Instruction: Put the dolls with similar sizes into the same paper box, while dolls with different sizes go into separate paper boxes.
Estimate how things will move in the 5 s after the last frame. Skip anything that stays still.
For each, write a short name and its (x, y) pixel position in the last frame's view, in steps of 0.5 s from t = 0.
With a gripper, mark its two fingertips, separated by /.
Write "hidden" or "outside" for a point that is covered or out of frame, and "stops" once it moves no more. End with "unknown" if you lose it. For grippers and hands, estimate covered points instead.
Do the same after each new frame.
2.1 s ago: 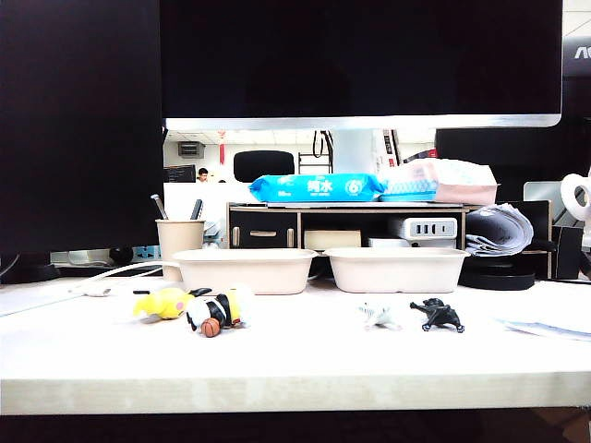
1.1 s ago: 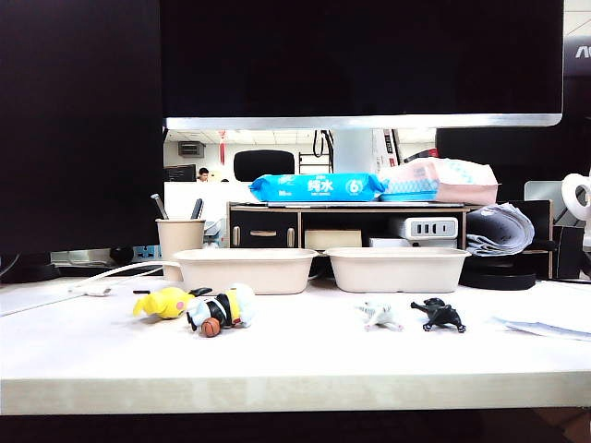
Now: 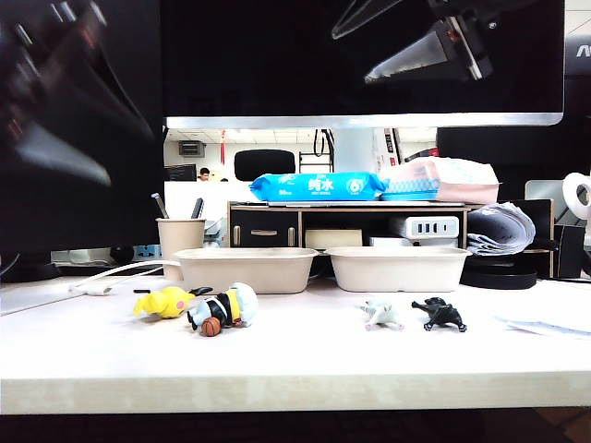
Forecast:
yellow Pikachu doll: (167, 303) (167, 303) (167, 303) (169, 303) (178, 303) (185, 299) (206, 267) (246, 189) (244, 167) (227, 221) (207, 256)
robot's left gripper: (105, 177)/(146, 137) (154, 252)/(204, 206) (118, 291)/(181, 254) (147, 286)/(207, 257) (138, 305)/(203, 282) (165, 319)/(232, 287) (197, 310)/(212, 302) (236, 205)/(249, 197) (215, 163)/(227, 157) (225, 210)/(236, 203) (204, 217)/(252, 192)
robot's right gripper: (333, 29)/(365, 78) outside/(340, 40) (299, 61)/(333, 121) (262, 43)/(299, 109) (261, 42)/(298, 108) (260, 41)/(297, 107) (261, 41)/(298, 108) (261, 43)/(298, 108) (269, 47)/(304, 110) (278, 52)/(312, 109) (278, 53)/(312, 109)

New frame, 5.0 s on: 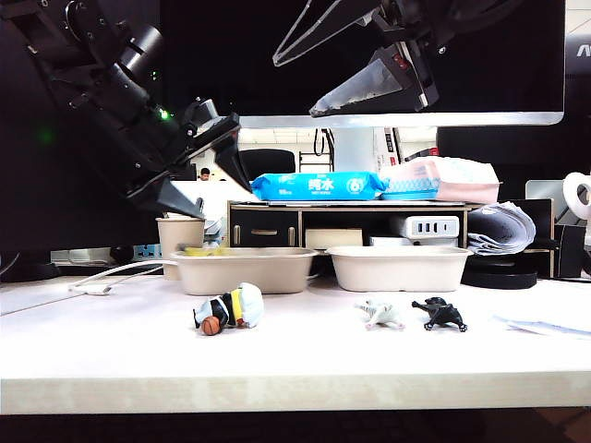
white doll with basketball: (229, 309) (229, 309) (229, 309) (229, 309) (234, 309) (238, 282) (249, 236) (245, 168) (221, 185) (231, 216) (233, 258)
robot's left gripper: (204, 217)/(251, 192) (198, 133)/(245, 90) (138, 181)/(202, 131) (200, 301)/(263, 285) (209, 314)/(266, 313) (231, 306)/(251, 306) (250, 243)/(269, 242) (244, 141)/(261, 137) (229, 206)/(246, 202) (229, 207)/(251, 201) (217, 193)/(262, 178)
robot's right gripper: (278, 53)/(312, 109) (288, 57)/(322, 112) (279, 72)/(313, 126) (293, 69)/(327, 127) (299, 34)/(330, 94) (298, 32)/(329, 93) (298, 32)/(330, 93) (311, 38)/(341, 96) stops

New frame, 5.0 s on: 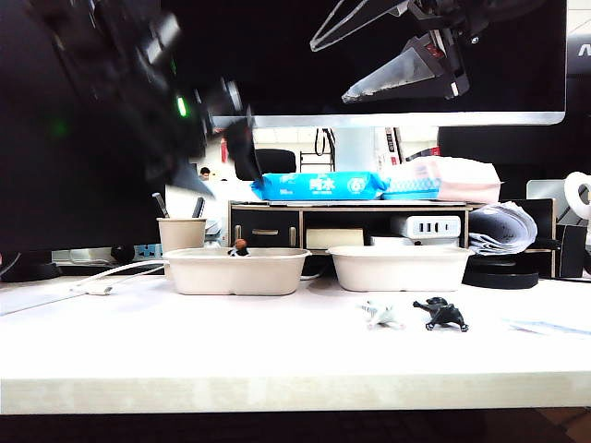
small white striped cat doll: (380, 314) (380, 314) (380, 314) (380, 314) (380, 314) (371, 314) (334, 314) (282, 320) (269, 322) stops
small black cat doll: (440, 314) (440, 314) (440, 314) (440, 314) (440, 314) (432, 316) (430, 324) stops
robot's left gripper: (217, 198)/(263, 183) (214, 105)/(264, 59) (260, 156)/(323, 104) (272, 214)/(337, 168) (276, 209)/(340, 164) (275, 210)/(340, 164) (275, 210)/(340, 164) (273, 209)/(338, 166) (270, 209)/(334, 170) (264, 216)/(328, 177) (263, 217)/(327, 179)
robot's right gripper: (315, 38)/(345, 95) (368, 85)/(401, 126) (395, 241)/(436, 263) (419, 280)/(473, 294) (429, 315)/(483, 322) (420, 313)/(435, 317) (426, 285)/(427, 286) (402, 203)/(446, 223) (426, 245)/(485, 274) (387, 267)/(447, 289) (405, 317)/(472, 342)

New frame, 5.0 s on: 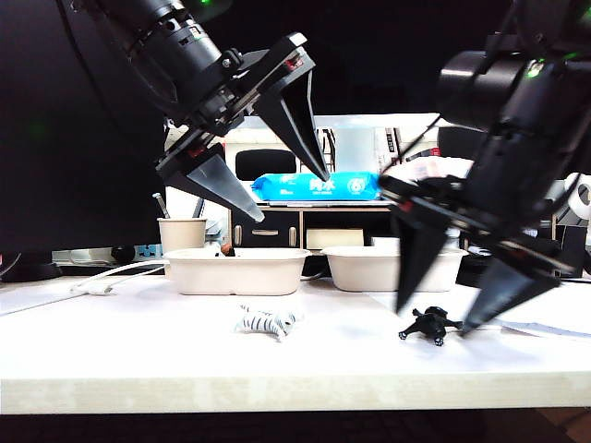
small black cat doll: (430, 324) (393, 318) (392, 317) (401, 293) (404, 212) (417, 126) (403, 186) (402, 211) hidden hidden hidden
robot's left gripper: (263, 217)/(327, 179) (260, 219)/(325, 182) (258, 220)/(322, 184) (257, 220)/(321, 185) (256, 220)/(320, 186) (254, 220)/(318, 188) (256, 217)/(318, 187) (255, 216)/(318, 187) (255, 216)/(318, 187) (198, 219)/(259, 193) (131, 176)/(190, 138)
robot's right gripper: (399, 313)/(466, 339) (352, 311)/(407, 340) (374, 329)/(422, 342) (402, 336)/(418, 339) (390, 218)/(405, 222) (405, 123)/(417, 127) (392, 190)/(404, 194) (393, 209)/(404, 212) (379, 203)/(417, 215) (374, 105)/(414, 128) (294, 176)/(340, 201)

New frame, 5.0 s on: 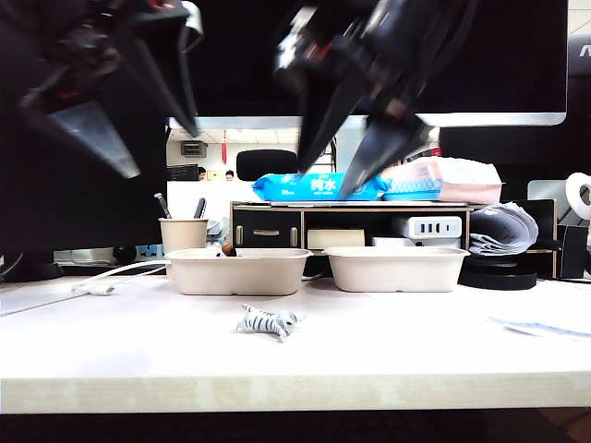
small white striped cat doll: (269, 322) (269, 322) (269, 322) (267, 323) (270, 323) (270, 299) (297, 157) (387, 82) (398, 176) (395, 201) hidden
robot's left gripper: (136, 176)/(195, 139) (107, 220)/(171, 181) (111, 202)/(174, 160) (112, 200)/(174, 157) (111, 200)/(174, 158) (111, 200)/(174, 157) (122, 193)/(183, 151) (213, 150)/(268, 100) (240, 153)/(296, 101) stops
robot's right gripper: (301, 167)/(346, 192) (242, 273)/(292, 289) (259, 312)/(299, 311) (247, 326)/(285, 319) (242, 339)/(281, 329) (262, 336)/(273, 332) (273, 147)/(285, 149) (383, 76)/(394, 79) (388, 172)/(398, 173) (382, 198)/(392, 200) (370, 199)/(406, 204)

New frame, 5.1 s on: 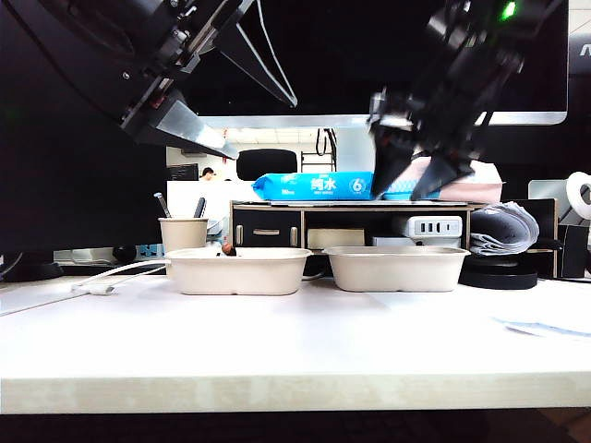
robot's left gripper: (237, 154)/(294, 104) (202, 8)/outside outside outside outside outside outside outside outside outside outside
robot's right gripper: (370, 196)/(409, 202) outside outside outside outside outside outside outside outside outside outside

